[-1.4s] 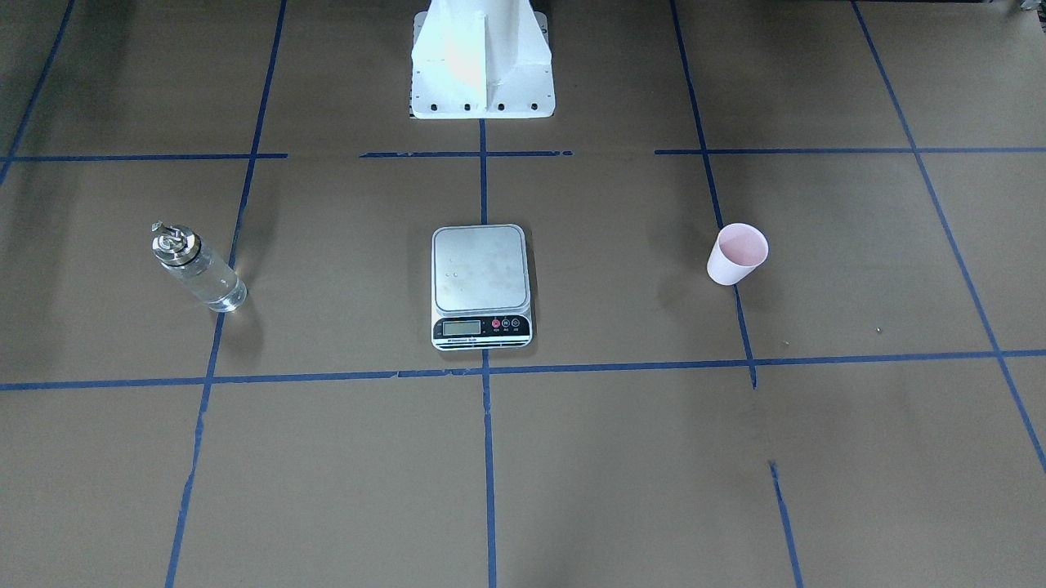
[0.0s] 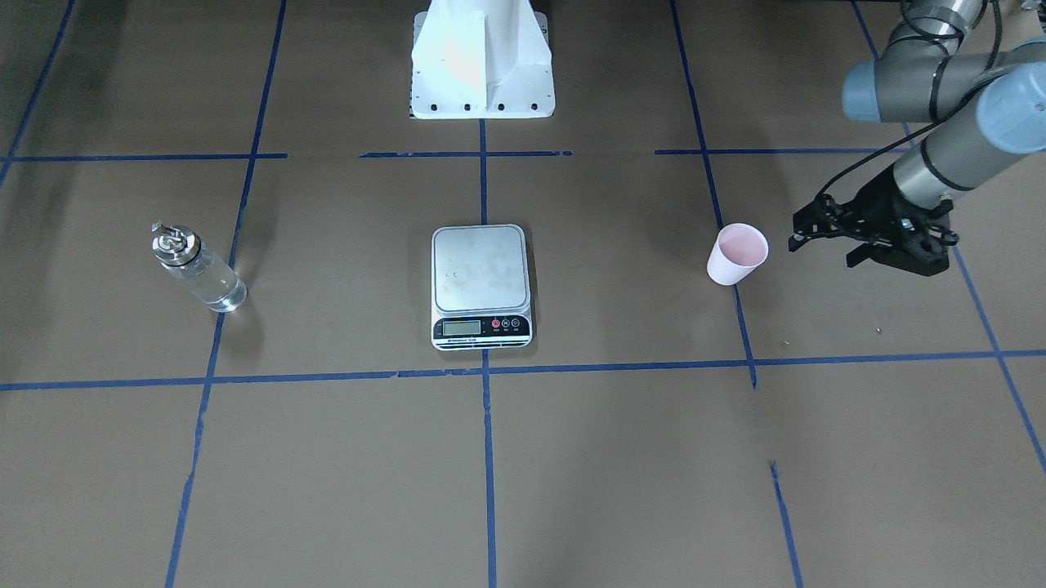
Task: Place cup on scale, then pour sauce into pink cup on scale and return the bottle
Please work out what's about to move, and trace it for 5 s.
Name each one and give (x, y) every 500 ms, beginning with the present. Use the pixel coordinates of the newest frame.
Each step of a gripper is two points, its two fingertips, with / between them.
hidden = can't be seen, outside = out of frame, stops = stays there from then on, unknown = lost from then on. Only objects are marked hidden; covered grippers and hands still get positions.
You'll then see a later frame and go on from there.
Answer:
pink cup: (737, 253) (737, 253) (737, 253) (737, 252) (705, 249) (647, 247) (538, 253) (482, 256) stops
robot's left gripper: (838, 261)/(786, 246) (806, 256)/(755, 243) (793, 253)/(743, 241) (776, 253)/(745, 246) (752, 250)/(750, 250) (682, 248)/(680, 248) (557, 243)/(555, 243) (503, 248)/(501, 248) (503, 249)/(500, 249) (530, 225)/(509, 226) (648, 229)/(619, 224)
robot's right gripper: outside outside outside outside outside outside outside outside outside outside (105, 244)/(50, 257)

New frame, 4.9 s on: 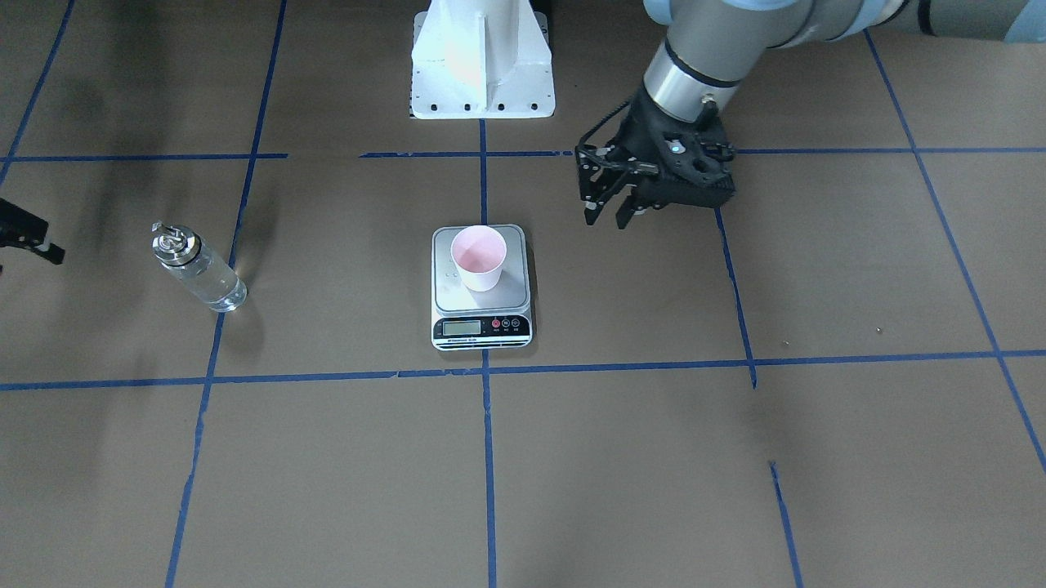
robot's left gripper: (617, 221)/(591, 217) (708, 247)/(677, 242) (748, 257)/(717, 253) (790, 266)/(757, 262) (797, 264)/(763, 260) (803, 264)/(767, 259) stops
robot's right gripper: (68, 254)/(12, 268) (187, 195)/(134, 208) (231, 201)/(174, 209) (248, 216)/(187, 220) (240, 223)/(179, 224) (241, 234)/(179, 235) (241, 248)/(178, 248) (242, 256)/(181, 257) (246, 260)/(184, 261) (253, 266)/(192, 268) (245, 273)/(184, 274)

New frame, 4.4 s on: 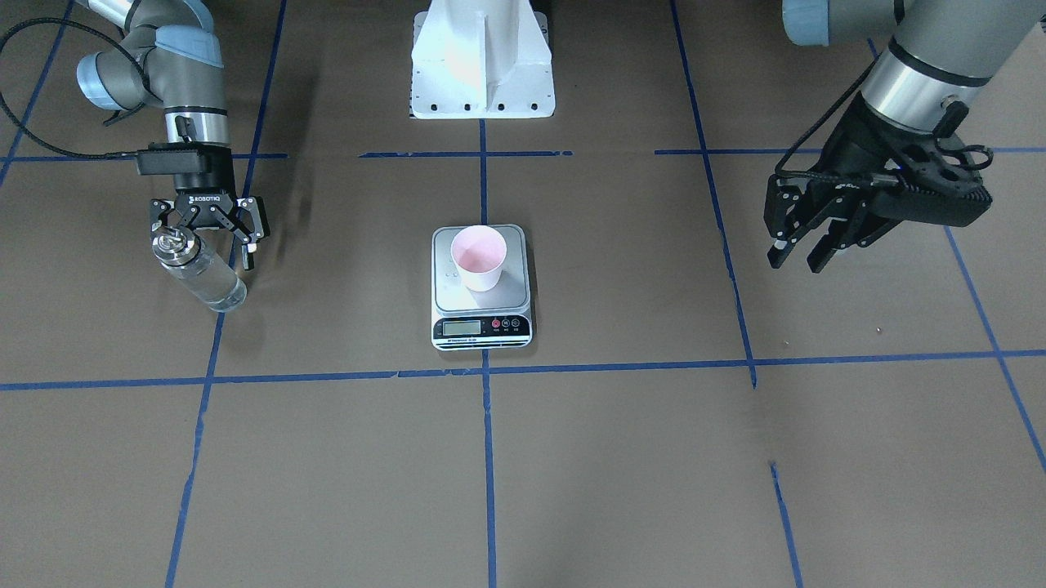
clear glass bottle with metal spout: (199, 269) (199, 269) (199, 269) (200, 269) (209, 268) (231, 264) (272, 253) (305, 252) (336, 255) (355, 254) (355, 248)
robot's right gripper: (253, 265)/(192, 267) (246, 272)/(185, 273) (247, 280)/(185, 281) (248, 283)/(188, 284) (244, 290)/(200, 291) (255, 287)/(208, 289) (295, 282)/(245, 283) (351, 279)/(303, 277) (373, 273)/(333, 270) (362, 277)/(330, 271) (356, 270)/(335, 262)

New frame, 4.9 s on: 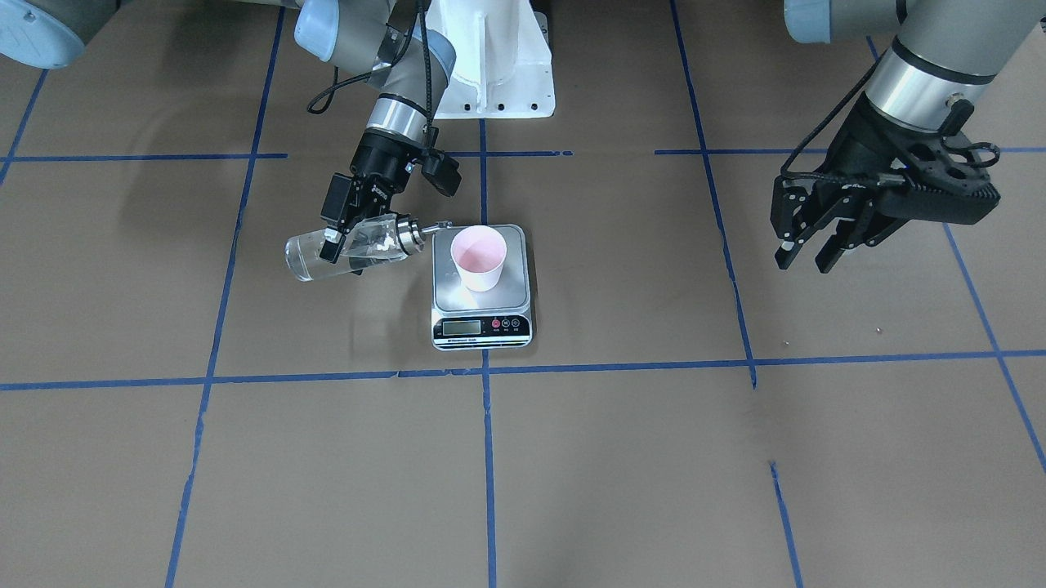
robot's right gripper: (357, 271)/(334, 263) (354, 271)/(337, 262) (352, 273)/(340, 266) (350, 276)/(342, 269) (349, 275)/(350, 270) (349, 276)/(355, 270) (344, 278)/(355, 271) (343, 275)/(354, 267) (340, 273)/(349, 264) (332, 268)/(332, 257) (332, 270)/(311, 256)

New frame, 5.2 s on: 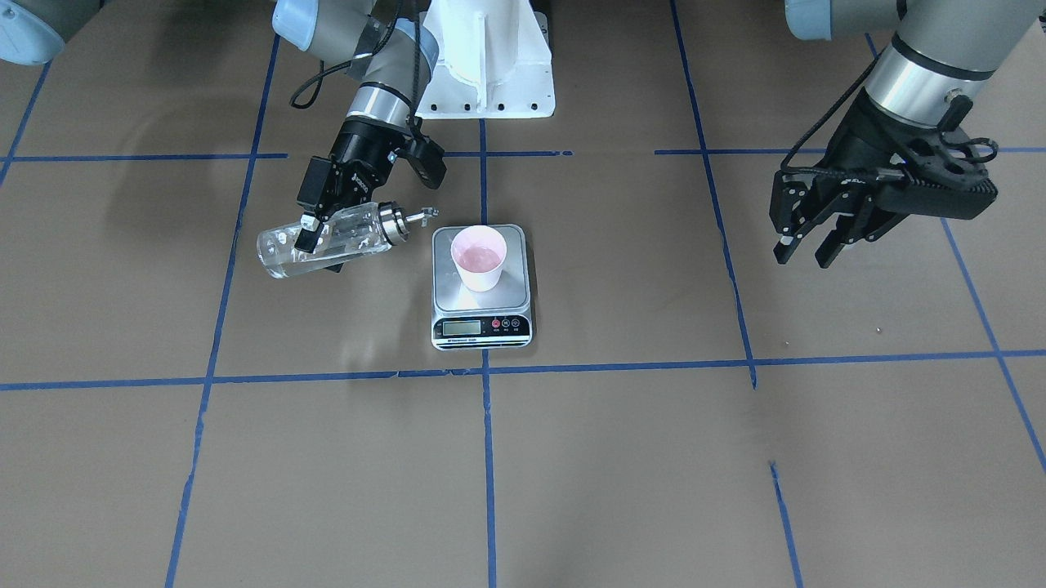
clear glass bottle with metal spout: (333, 238) (322, 241) (282, 245) (227, 250) (226, 254) stops
robot's left gripper: (818, 260)/(780, 256) (819, 260)/(781, 256) (820, 258)/(781, 254) (820, 253)/(780, 249) (819, 252)/(780, 248) (819, 251)/(780, 246) (820, 251)/(780, 246) (819, 248)/(779, 243) (821, 241)/(780, 236) stops
robot's right gripper: (341, 270)/(311, 255) (352, 275)/(306, 263) (303, 276)/(257, 269) (257, 280)/(214, 274) (256, 283)/(214, 278) (257, 283)/(216, 277) (264, 279)/(210, 272) (248, 263)/(187, 256) (249, 251)/(188, 244) (260, 234)/(199, 230) (211, 211)/(149, 207)

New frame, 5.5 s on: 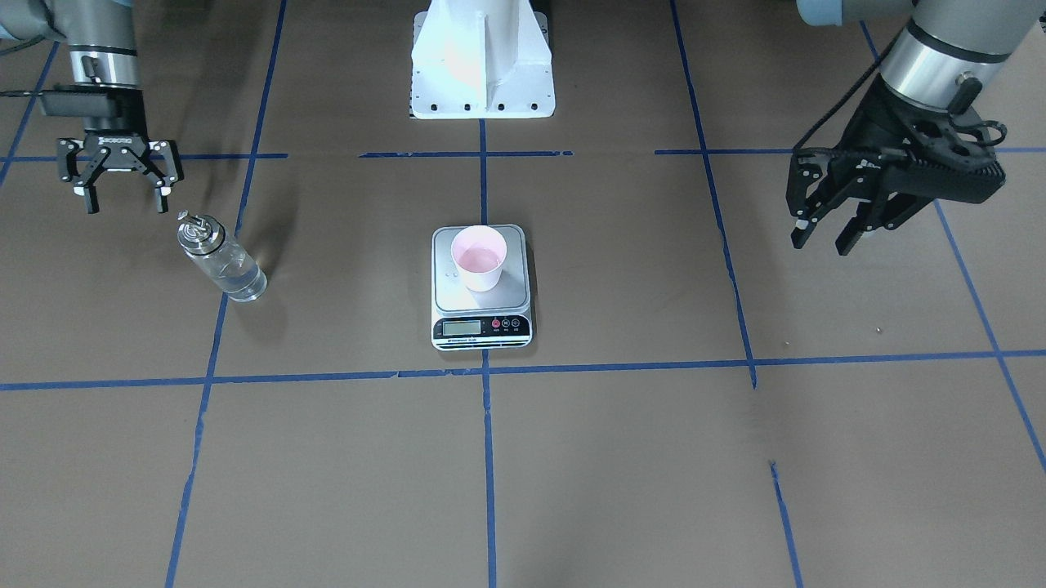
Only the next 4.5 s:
robot's left gripper: (837, 248)/(796, 242) (980, 289)/(933, 279) outside outside outside outside outside outside stops
robot's right gripper: (169, 206)/(105, 206) (104, 231)/(34, 233) outside outside outside outside outside stops

